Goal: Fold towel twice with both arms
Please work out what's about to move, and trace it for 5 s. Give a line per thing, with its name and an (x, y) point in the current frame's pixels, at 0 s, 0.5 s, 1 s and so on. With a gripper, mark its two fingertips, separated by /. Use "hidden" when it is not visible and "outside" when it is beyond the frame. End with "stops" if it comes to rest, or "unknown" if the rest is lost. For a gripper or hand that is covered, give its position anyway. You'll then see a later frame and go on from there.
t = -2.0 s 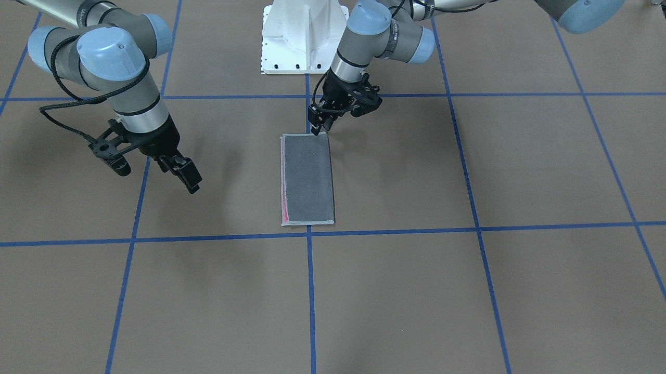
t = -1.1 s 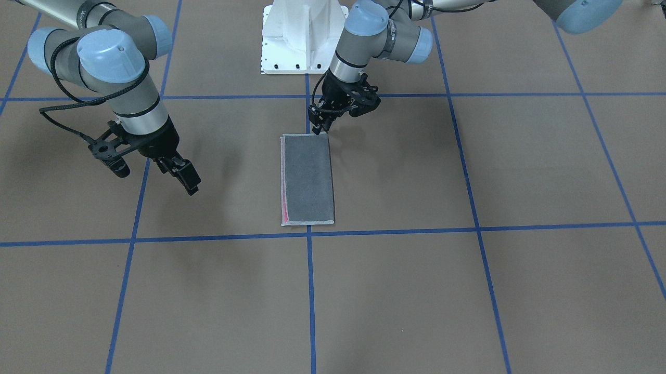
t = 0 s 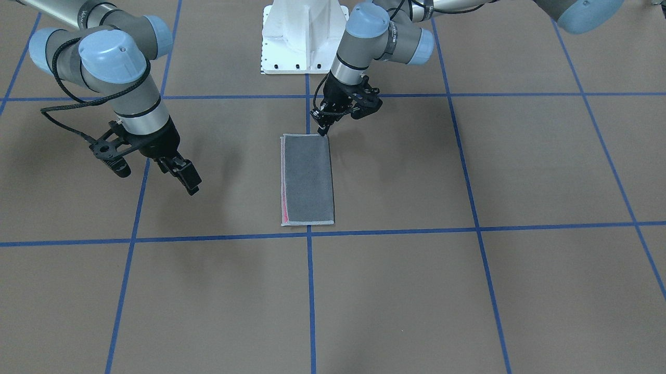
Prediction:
grey and pink towel: (308, 180) (307, 184) (307, 188) (306, 192) (306, 198) stops
robot's left gripper: (321, 135)/(321, 135) (318, 132)/(318, 132) (312, 141)/(312, 141) (305, 176)/(305, 176) (315, 202)/(315, 202) (318, 209)/(318, 209) (330, 212)/(319, 221) (339, 203)/(316, 221) (331, 197)/(309, 215) (322, 194)/(298, 212) (314, 202)/(290, 219)
robot's right gripper: (195, 192)/(170, 172) (195, 192)/(171, 171) (193, 193)/(169, 172) (191, 195)/(167, 174) (191, 197)/(167, 176) (191, 196)/(167, 176) (194, 196)/(170, 175) (200, 194)/(176, 174) (197, 195)/(172, 175) (191, 196)/(167, 176) (181, 198)/(157, 177)

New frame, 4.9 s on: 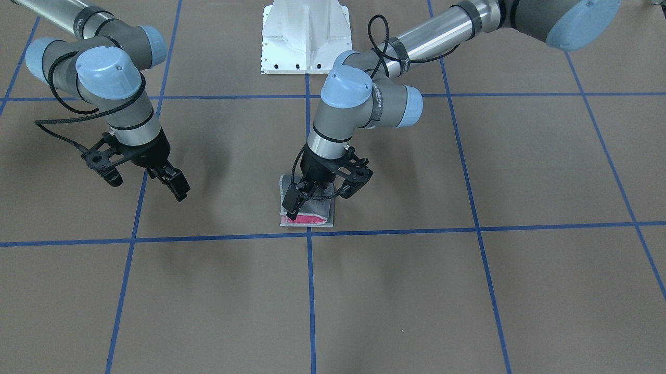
robot's left gripper: (316, 200)/(292, 217) (318, 206)/(294, 224) (323, 206)/(299, 225) (338, 199)/(315, 217) (337, 191)/(315, 210) (329, 189)/(306, 207) (334, 188)/(311, 207) (335, 187)/(313, 206) (337, 186)/(315, 205) (334, 181)/(313, 200) (331, 175)/(310, 193)

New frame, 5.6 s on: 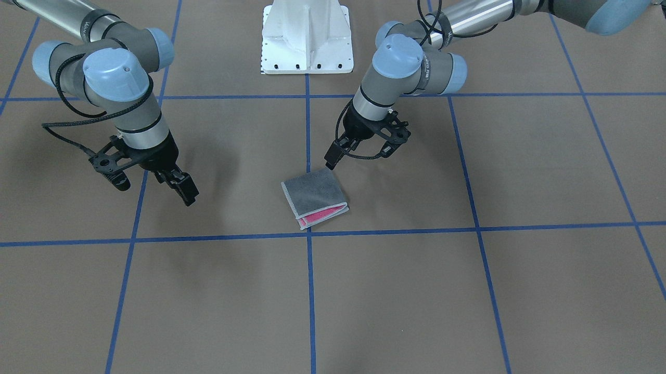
robot's left gripper: (349, 151)/(329, 168) (368, 146)/(346, 161) (382, 139)/(360, 152) stops
robot's right gripper: (190, 202)/(166, 181) (239, 211)/(212, 195) (288, 220)/(258, 209) (302, 219)/(271, 217) (312, 219)/(287, 218) (316, 221)/(295, 218) (312, 227)/(292, 224) (313, 224)/(295, 222) (311, 223)/(298, 221) (309, 223)/(298, 221) (302, 222)/(302, 222)

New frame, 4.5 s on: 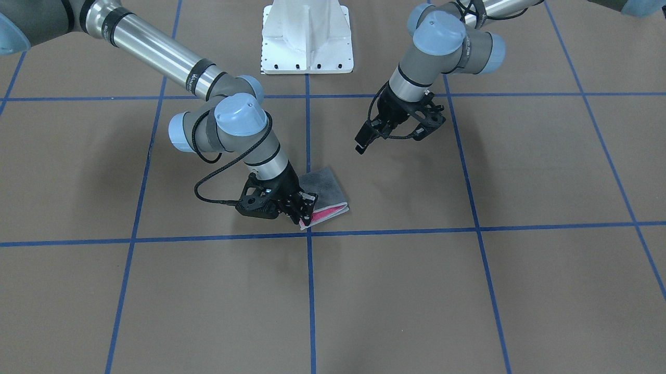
robot's left gripper: (381, 138)/(359, 152) (380, 138)/(357, 151) (379, 138)/(356, 151) (379, 138)/(357, 152) (380, 139)/(357, 152) (380, 139)/(358, 152) (380, 139)/(357, 152) (394, 144)/(372, 158) (456, 155)/(430, 165) (560, 157)/(526, 157) (640, 148)/(598, 143)
robot's right gripper: (309, 223)/(299, 221) (302, 222)/(302, 222) (304, 219)/(304, 219) (303, 222)/(303, 222) (305, 227)/(305, 227) (306, 232)/(306, 232) (318, 236)/(297, 233) (301, 239)/(267, 233) (219, 224)/(183, 218) (99, 208)/(57, 206) outside

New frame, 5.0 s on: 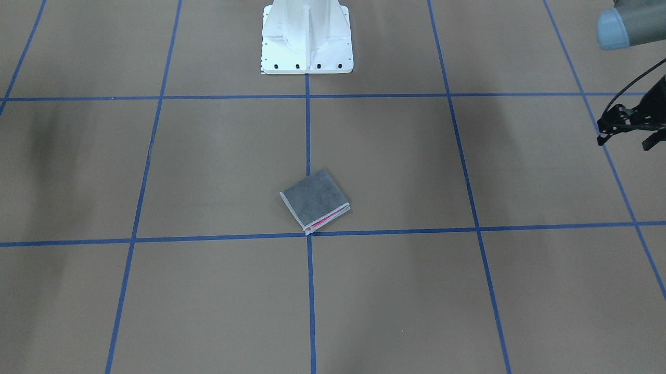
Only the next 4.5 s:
robot's left gripper: (642, 148)/(600, 143) outside/(630, 134) outside/(634, 131) outside/(636, 133) outside/(634, 133) outside/(630, 129) outside/(631, 129) outside/(644, 131) stops

